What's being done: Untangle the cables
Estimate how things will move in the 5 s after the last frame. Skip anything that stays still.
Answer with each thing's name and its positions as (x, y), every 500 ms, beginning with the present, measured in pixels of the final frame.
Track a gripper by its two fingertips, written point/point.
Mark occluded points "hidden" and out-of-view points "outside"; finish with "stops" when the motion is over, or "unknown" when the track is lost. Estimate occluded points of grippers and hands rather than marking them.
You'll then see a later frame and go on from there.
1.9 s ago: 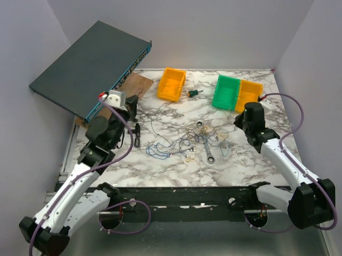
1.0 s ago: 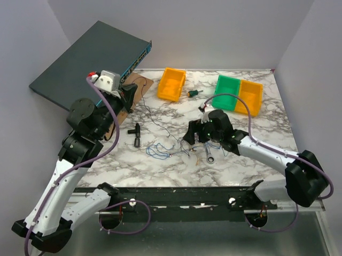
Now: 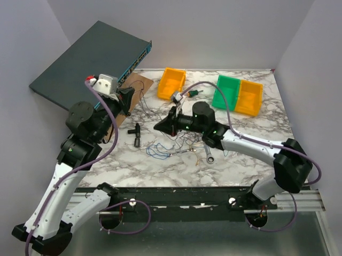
thin black cable: (156, 115) (173, 118) (175, 117) (177, 122) (180, 122) (177, 124) (172, 119) (167, 114) (160, 108) (156, 105) (157, 102)
thin yellow cable: (214, 137) (219, 138) (223, 138) (223, 138) (223, 138) (223, 138) (223, 138) (224, 138) (225, 137) (227, 136) (228, 136)
tangle of multicoloured cables: (203, 142) (206, 142) (207, 142) (207, 142) (207, 142) (207, 142) (207, 142) (207, 142) (210, 140) stops
robot's left gripper: (134, 87)/(134, 88) (148, 99)/(148, 99) (163, 104)/(163, 104) (173, 108)/(175, 109) (175, 109)/(175, 109) (168, 106)/(168, 107) (165, 103)/(165, 103) (151, 95)/(152, 95) (150, 92)/(150, 92) stops
robot's right gripper: (154, 127)/(154, 127) (160, 96)/(160, 96) (169, 95)/(169, 95) (168, 100)/(168, 100) (167, 102)/(170, 101) (181, 115)/(194, 111) (174, 137)/(187, 131) (195, 130)/(195, 130) (201, 121)/(216, 122) (173, 111)/(183, 109) (158, 115)/(161, 114)

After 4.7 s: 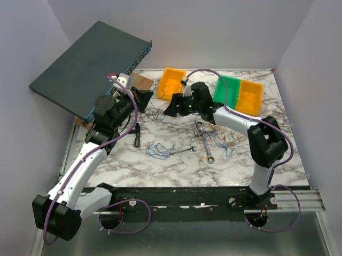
thin black cable: (157, 105) (158, 99) (161, 92) (168, 80) (170, 85) (173, 90) (172, 95) (172, 94) stops
single orange bin: (172, 84) (172, 84) (172, 84) (171, 84) (172, 85) (176, 88) (175, 93) stops
robot's left gripper: (152, 91)/(152, 91) (152, 91)/(152, 91) (159, 77)/(159, 77) (168, 66)/(168, 66) (170, 71)/(170, 71) (173, 83)/(173, 83) (175, 87)/(175, 87) (173, 87)/(175, 87) (169, 92)/(176, 94) (161, 124)/(177, 128) (141, 146)/(156, 138)
robot's right gripper: (164, 113)/(173, 112) (159, 113)/(160, 113) (163, 85)/(163, 85) (168, 77)/(168, 77) (174, 78)/(174, 78) (177, 92)/(177, 92) (176, 90)/(180, 90) (179, 86)/(184, 86) (193, 99)/(200, 99) (203, 125)/(217, 125) (202, 130)/(215, 129)

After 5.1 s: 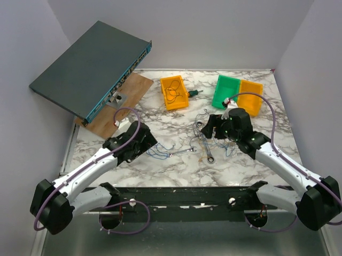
robot's left gripper: (140, 151)/(155, 141) (147, 155)/(163, 145) (152, 159)/(166, 148) (159, 154)/(159, 153) (165, 138)/(165, 137) (205, 93)/(205, 93) (222, 86)/(222, 86) (212, 85)/(226, 85) (178, 98)/(192, 100) (156, 131)/(170, 134) (154, 136)/(168, 140)
robot's right gripper: (202, 130)/(214, 129) (202, 129)/(214, 127) (203, 129)/(214, 127) (203, 130)/(214, 128) (210, 126)/(222, 126) (243, 116)/(253, 122) (247, 112)/(256, 119) (241, 113)/(252, 119) (219, 113)/(231, 118) (217, 98)/(227, 102) (217, 101)/(218, 101)

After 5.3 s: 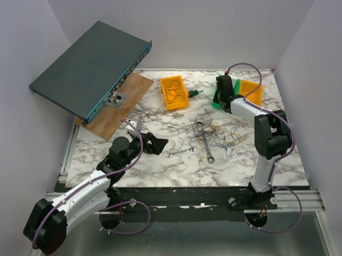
thin yellow cable: (228, 136) (228, 136) (228, 136) (228, 136) (218, 132) (208, 116) (222, 105) (236, 94) (248, 94) (257, 106) (267, 119)
tangle of multicoloured cables: (212, 135) (212, 135) (212, 135) (212, 135) (208, 133) (199, 126) (199, 130) (199, 133) (188, 136) (176, 138) (171, 141)
robot's left gripper: (154, 135)/(168, 140) (155, 136)/(168, 140) (166, 136)/(180, 141) (178, 136)/(191, 141) (177, 135)/(190, 141) (177, 121)/(189, 133) (196, 121)/(206, 131) (192, 129)/(192, 129) (153, 129)/(153, 129) (130, 137)/(130, 137) (122, 141)/(122, 141)
robot's right gripper: (219, 97)/(220, 97) (221, 82)/(229, 85) (218, 100)/(230, 103) (214, 127)/(219, 128) (210, 119)/(210, 119) (211, 92)/(211, 92) (211, 88)/(211, 88) (249, 75)/(249, 75) (275, 82)/(275, 82) (294, 96)/(294, 96) (327, 111)/(327, 111)

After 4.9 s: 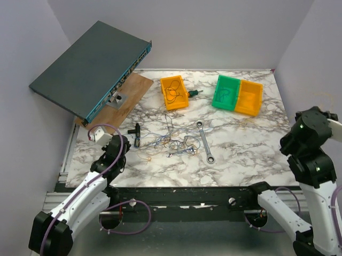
thin yellow cable: (270, 118) (258, 120) (246, 122) (232, 100) (246, 96) (248, 99) (248, 99) (248, 99) (248, 99) hidden (248, 99)
robot's left gripper: (123, 140)/(123, 140) (124, 139)/(124, 139) (140, 131)/(140, 131) (151, 132)/(151, 132) (154, 130)/(154, 130) (156, 132)/(156, 132) (157, 132)/(157, 132) (157, 132)/(157, 132) (160, 131)/(160, 131) (165, 131)/(165, 131) (166, 129)/(166, 129)
robot's right gripper: (318, 108)/(318, 108) (322, 102)/(322, 102) (261, 83)/(262, 83) (254, 59)/(254, 60) (268, 47)/(268, 47) (256, 71)/(256, 71) (250, 95)/(250, 95) (246, 88)/(253, 94) (248, 98)/(259, 106) (238, 98)/(247, 105) (194, 120)/(203, 120)

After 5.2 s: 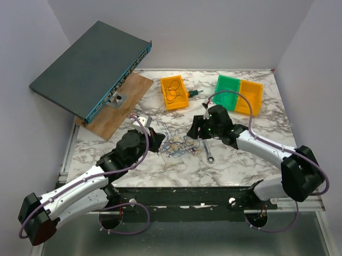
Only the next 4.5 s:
tangle of multicoloured cables: (176, 145) (174, 147) (173, 146) (172, 146) (171, 146) (171, 146) (173, 144) (171, 144) (168, 143) (166, 143)
robot's left gripper: (164, 135)/(164, 135) (163, 143)/(163, 143) (155, 138)/(155, 138) (149, 137)/(149, 137) (149, 138)/(149, 138) (148, 139)/(148, 139) (148, 138)/(148, 138) (161, 115)/(161, 115) (169, 113)/(169, 113) (170, 108)/(170, 108)
robot's right gripper: (187, 134)/(197, 133) (184, 146)/(190, 146) (190, 136)/(190, 136) (178, 137)/(185, 135) (174, 147)/(177, 146) (178, 134)/(179, 134) (199, 103)/(199, 103) (182, 136)/(190, 130) (174, 144)/(183, 131) (175, 137)/(175, 137)

